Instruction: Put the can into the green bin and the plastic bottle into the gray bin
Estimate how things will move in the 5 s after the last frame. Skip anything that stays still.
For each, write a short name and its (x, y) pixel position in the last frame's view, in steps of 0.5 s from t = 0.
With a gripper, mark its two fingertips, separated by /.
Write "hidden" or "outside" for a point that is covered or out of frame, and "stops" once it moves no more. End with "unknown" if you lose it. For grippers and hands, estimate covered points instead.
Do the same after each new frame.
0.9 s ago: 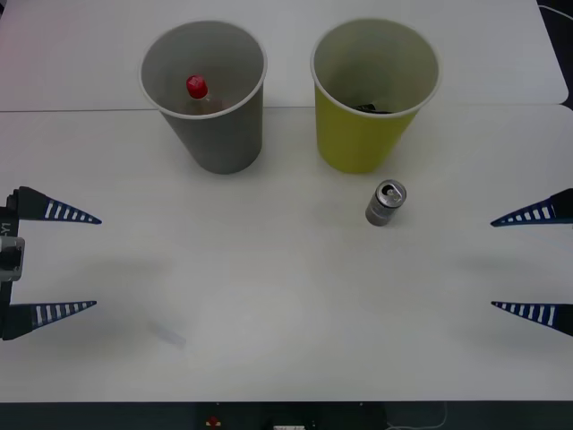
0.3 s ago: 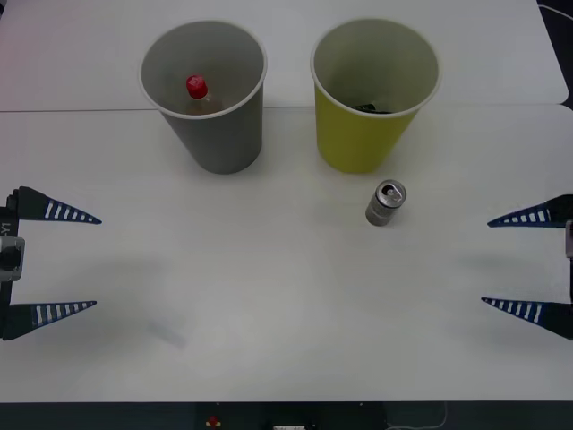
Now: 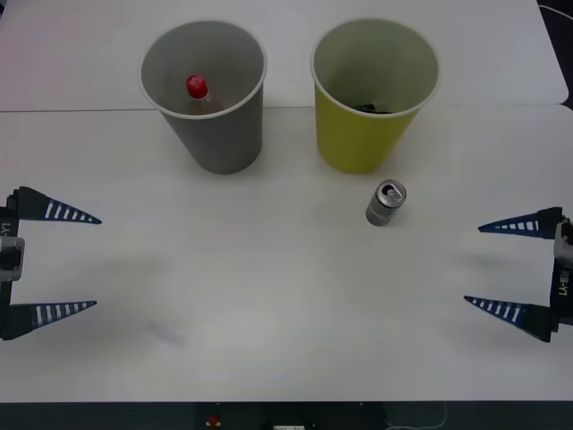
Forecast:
black and silver Pepsi can: (386, 203) (386, 203) (386, 203) (386, 203) (386, 203) (384, 201) (382, 199) (383, 199) (389, 203) (400, 204) (432, 189)
robot's right gripper: (471, 295)/(483, 231) (448, 285)/(471, 231) (415, 273)/(444, 231) (385, 251)/(421, 219) (367, 232)/(407, 205) (352, 213)/(392, 191) (353, 205)/(383, 187) (366, 198)/(369, 196) (368, 201)/(371, 199) (381, 204)/(383, 202) (408, 193)/(410, 190)

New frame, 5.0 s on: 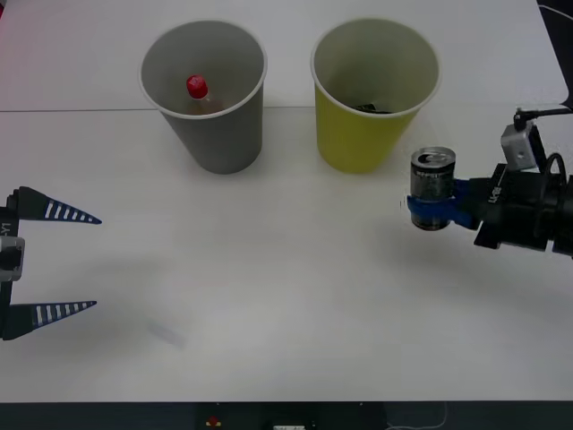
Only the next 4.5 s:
black and silver Pepsi can: (432, 189) (445, 138) (429, 85) (410, 31) (395, 36) (374, 91) (375, 116) stops
robot's right gripper: (408, 193)/(410, 190) (418, 144)/(420, 142) (415, 74)/(417, 72) (393, 35)/(395, 33) (379, 29)/(393, 21) (366, 40)/(408, 11) (375, 47)/(413, 15) (408, 112)/(436, 60) (450, 195)/(465, 128) (482, 259)/(488, 185)

